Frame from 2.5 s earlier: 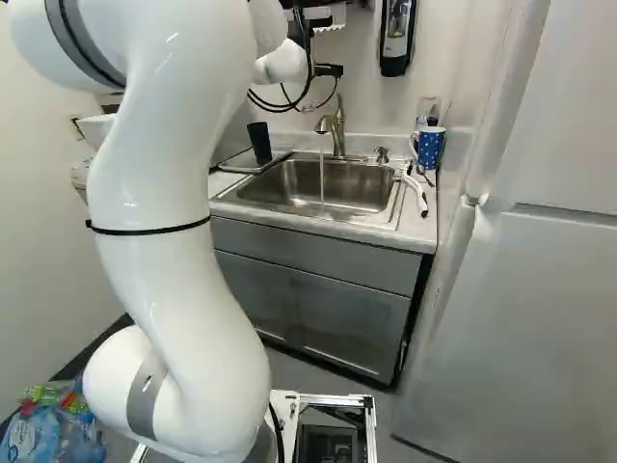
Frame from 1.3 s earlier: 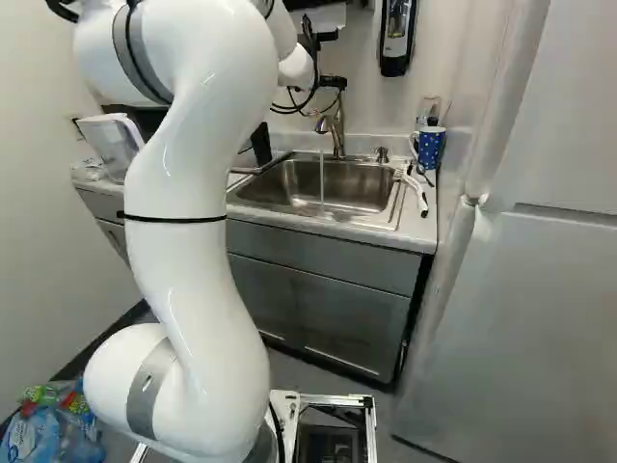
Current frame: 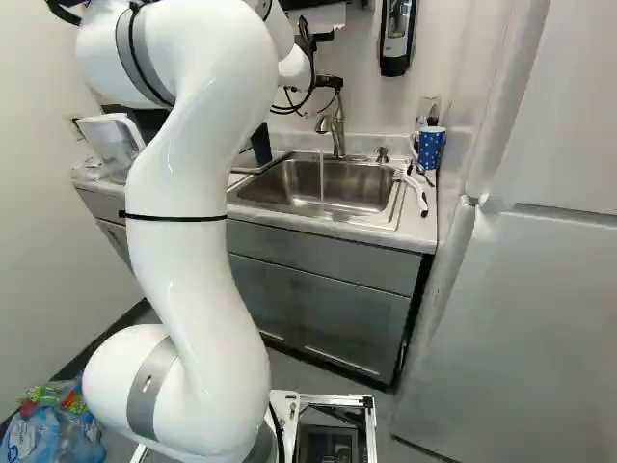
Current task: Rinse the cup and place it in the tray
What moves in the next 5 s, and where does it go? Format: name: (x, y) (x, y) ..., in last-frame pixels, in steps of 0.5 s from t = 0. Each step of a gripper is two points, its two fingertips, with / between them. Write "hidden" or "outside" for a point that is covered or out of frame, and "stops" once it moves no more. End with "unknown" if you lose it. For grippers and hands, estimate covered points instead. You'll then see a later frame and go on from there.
black robot gripper: (305, 84)/(341, 85) (304, 87)/(341, 87) (303, 90)/(340, 90) (297, 95)/(337, 94) (293, 95)/(333, 95) (281, 95)/(322, 95) (270, 97)/(311, 97) (259, 104)/(302, 105) (255, 117)/(300, 116) (258, 128)/(303, 128) (263, 138)/(308, 138)

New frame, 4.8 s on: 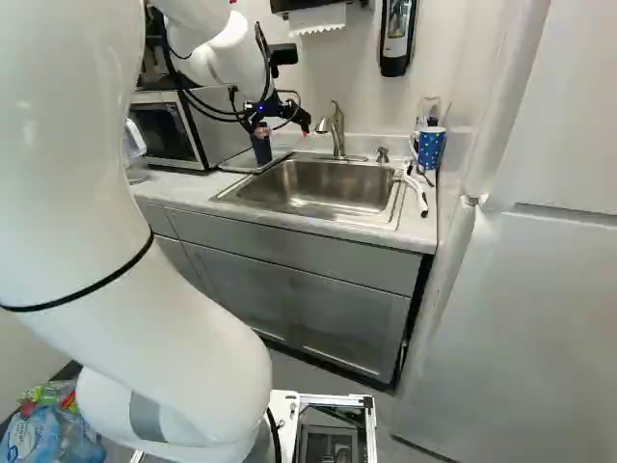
black robot gripper: (260, 135)/(306, 135) (267, 144)/(313, 143) (273, 150)/(318, 150) stops

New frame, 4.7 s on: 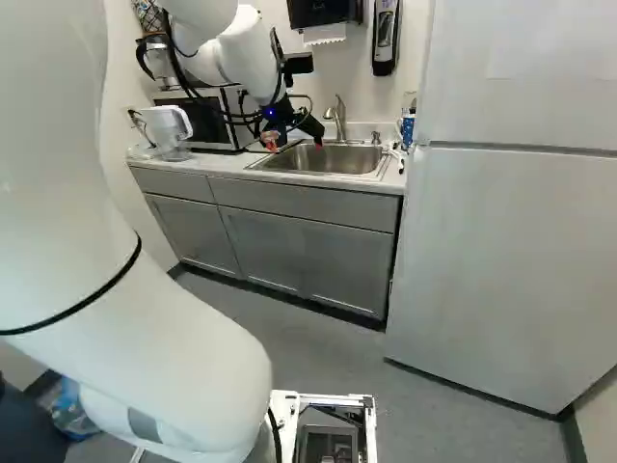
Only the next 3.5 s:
black robot gripper: (274, 150)/(319, 149) (273, 154)/(318, 153) (271, 159)/(317, 159) (270, 170)/(315, 169) (268, 181)/(313, 182) (267, 194)/(311, 197) (265, 206)/(309, 209) (264, 212)/(307, 215)

